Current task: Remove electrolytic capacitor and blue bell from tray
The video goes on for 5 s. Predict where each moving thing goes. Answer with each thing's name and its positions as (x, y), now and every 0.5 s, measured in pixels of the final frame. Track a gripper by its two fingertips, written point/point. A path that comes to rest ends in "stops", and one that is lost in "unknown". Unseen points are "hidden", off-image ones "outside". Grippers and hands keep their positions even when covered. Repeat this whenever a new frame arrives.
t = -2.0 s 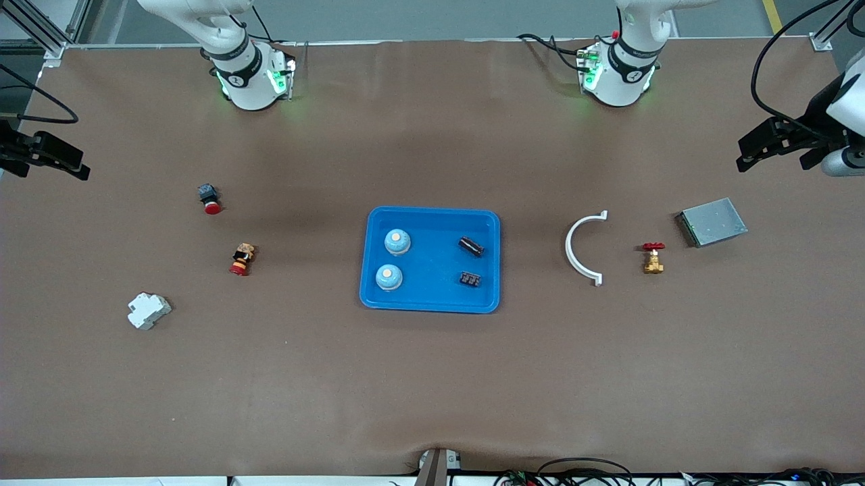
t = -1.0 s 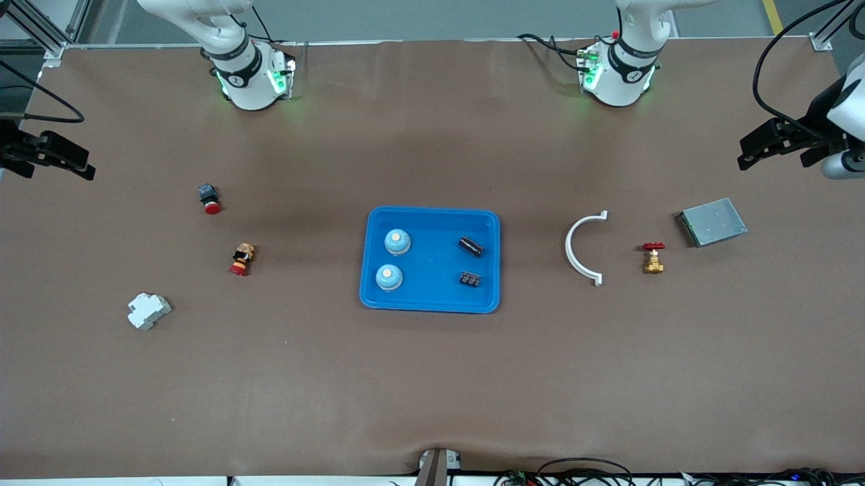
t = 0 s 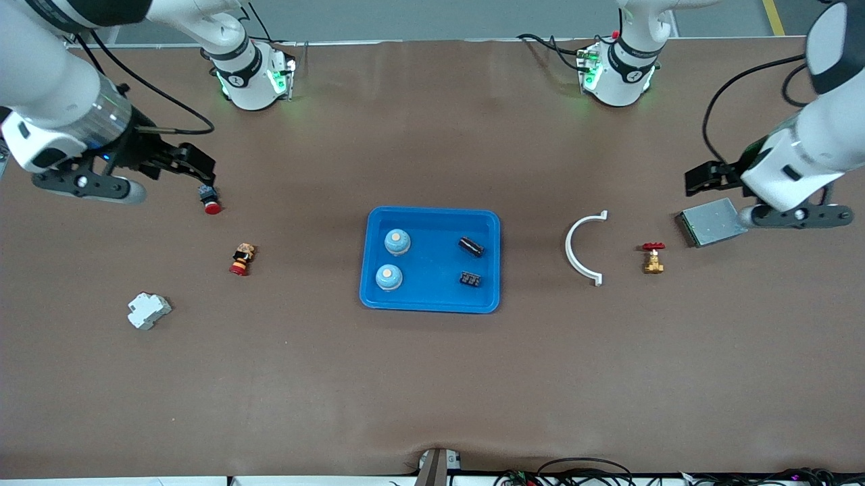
robot's left gripper: (687, 193)/(739, 193) (627, 209)/(675, 202) (571, 234)/(612, 218) (521, 250)/(554, 226) (488, 265)/(512, 236) (465, 264)/(483, 236) (466, 257)/(479, 236) (469, 253)/(474, 243) (497, 255)/(502, 245) (570, 253)/(576, 242) (616, 250)/(621, 239)
robot's right gripper: (161, 175)/(212, 181) (223, 206)/(269, 210) (287, 228)/(330, 234) (316, 246)/(356, 255) (350, 250)/(387, 257) (364, 250)/(401, 256) (372, 246)/(407, 251) (374, 240)/(409, 244) (378, 238)/(412, 241) stops

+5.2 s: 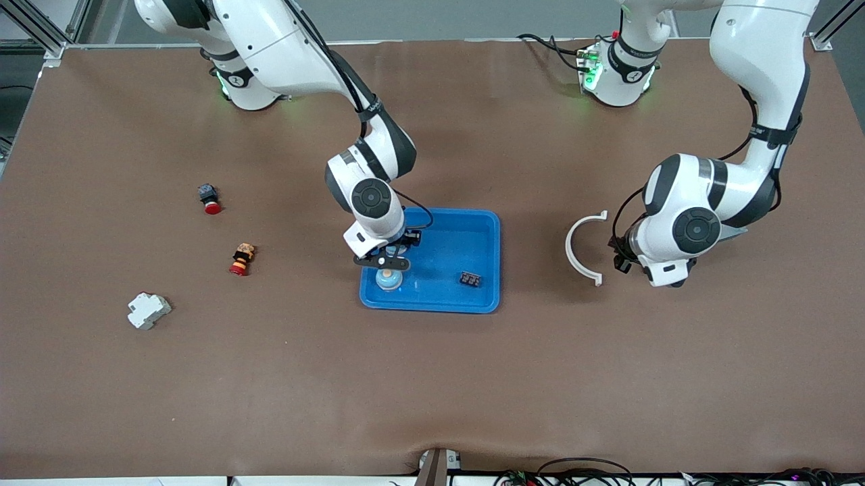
blue bell: (397, 242) (373, 234) (330, 231) (207, 248) (165, 272) (167, 283) (179, 281) (191, 278) stops
black capacitor with grey markings: (470, 279) (470, 279) (470, 279) (470, 279) (470, 279) (470, 279) (470, 279) (470, 279) (470, 280) (470, 282) (491, 285)
robot's left gripper: (618, 252)/(623, 241) (612, 250)/(617, 241) (607, 255)/(614, 241) (606, 267)/(622, 236) (582, 279)/(595, 245) (525, 280)/(539, 246) (481, 288)/(492, 254) (470, 292)/(478, 267) (469, 286)/(473, 273) (467, 292)/(471, 280) (488, 298)/(492, 285)
robot's right gripper: (384, 241)/(407, 243) (385, 240)/(409, 243) (316, 224)/(346, 223) (192, 249)/(222, 241) (148, 278)/(177, 268) (151, 287)/(177, 276) (172, 286)/(196, 275) (179, 283)/(203, 272) stops

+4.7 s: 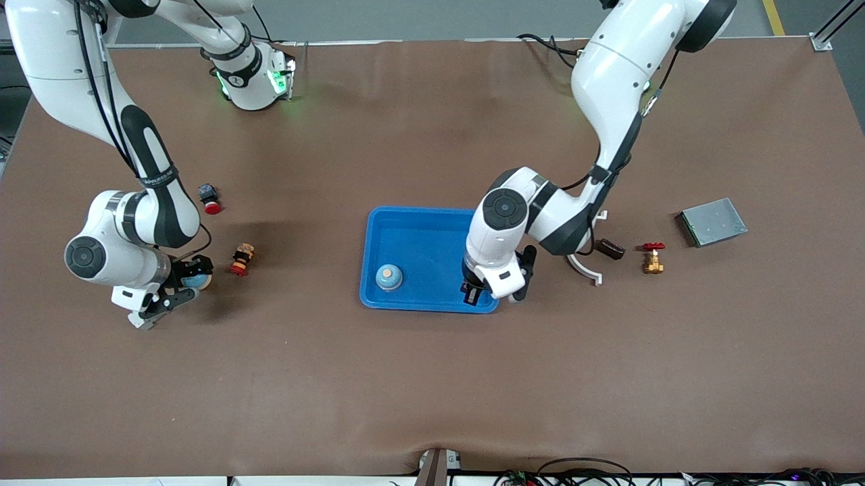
black capacitor with grey markings: (472, 285) (505, 286) (545, 286) (588, 284) (618, 281) (640, 278) (651, 276) (662, 276) (681, 277) (686, 278) (691, 280)
robot's left gripper: (470, 297)/(474, 285) (502, 298)/(505, 285) (546, 296)/(549, 282) (588, 291)/(592, 277) (619, 284)/(624, 271) (642, 283)/(648, 270) (652, 281)/(658, 268) (656, 280)/(662, 267) (678, 281)/(685, 269) (682, 286)/(689, 275) (684, 287)/(691, 277)
robot's right gripper: (181, 283)/(207, 271) (178, 282)/(210, 268) (190, 273)/(224, 266) (227, 267)/(262, 268) (271, 263)/(306, 271) (302, 265)/(336, 275) (339, 266)/(371, 280) (357, 271)/(389, 285) (370, 270)/(402, 284) stops

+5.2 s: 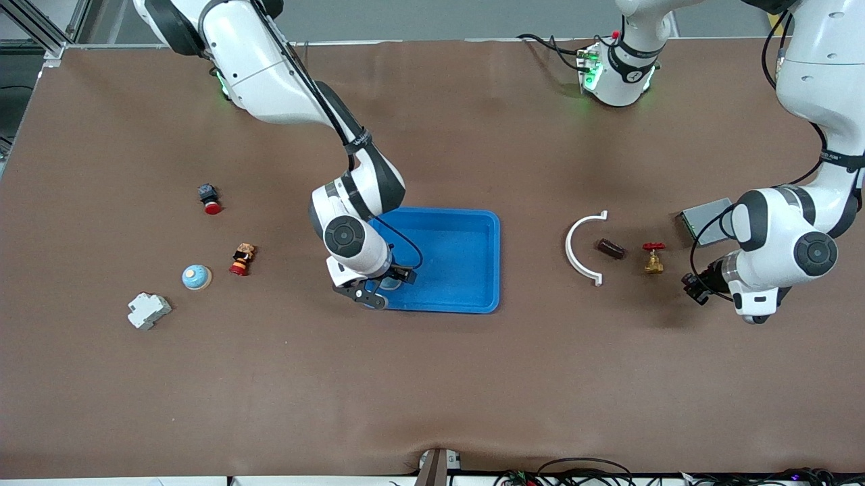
blue bell: (389, 277) (389, 277) (388, 276) (363, 267) (339, 257) (294, 245) (240, 243) (211, 242) (219, 243) (240, 263) (261, 277)
robot's left gripper: (688, 290)/(696, 281) (687, 296)/(697, 283) (686, 306)/(706, 280) (687, 312)/(706, 283) (691, 311)/(710, 281) (692, 310)/(711, 280) (689, 307)/(709, 277) (687, 304)/(707, 274) (701, 293)/(725, 264) (712, 281)/(742, 252) (737, 264)/(776, 240)
robot's right gripper: (375, 266)/(406, 277) (375, 266)/(406, 277) (380, 269)/(402, 277) (380, 265)/(402, 274) (342, 250)/(368, 255) (283, 237)/(310, 237) (228, 239)/(253, 234) (200, 239)/(224, 232) (207, 240)/(230, 234) (228, 259)/(252, 255) (250, 273)/(273, 270)

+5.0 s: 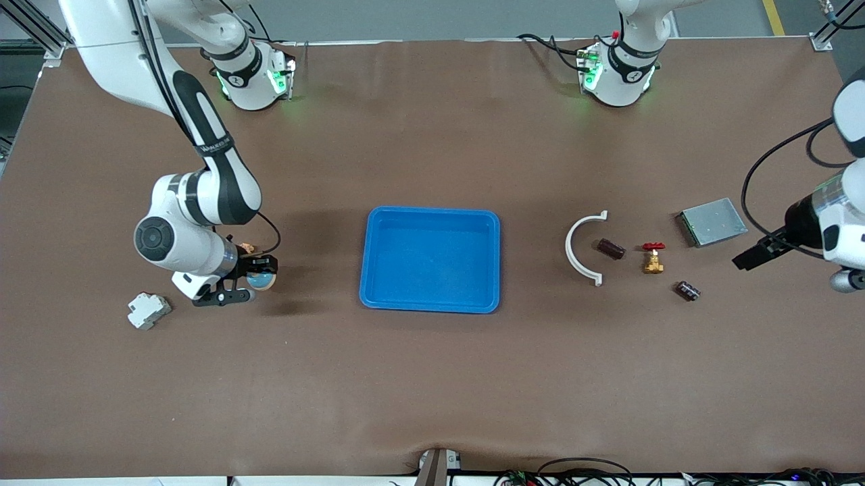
robot's left gripper: (736, 265)/(774, 241) (756, 251)/(804, 233) (744, 206)/(800, 193) (732, 179)/(788, 173) (718, 172)/(774, 168) (718, 170)/(774, 166) (719, 170)/(775, 165) (717, 165)/(772, 160) stops
robot's right gripper: (249, 272)/(273, 270) (260, 274)/(283, 271) (259, 274)/(286, 270) (251, 267)/(285, 262) (227, 241)/(265, 236) (188, 204)/(232, 199) (145, 173)/(193, 169) (110, 171)/(159, 170) (75, 170)/(126, 172) (34, 173)/(85, 179) (40, 175)/(92, 180)

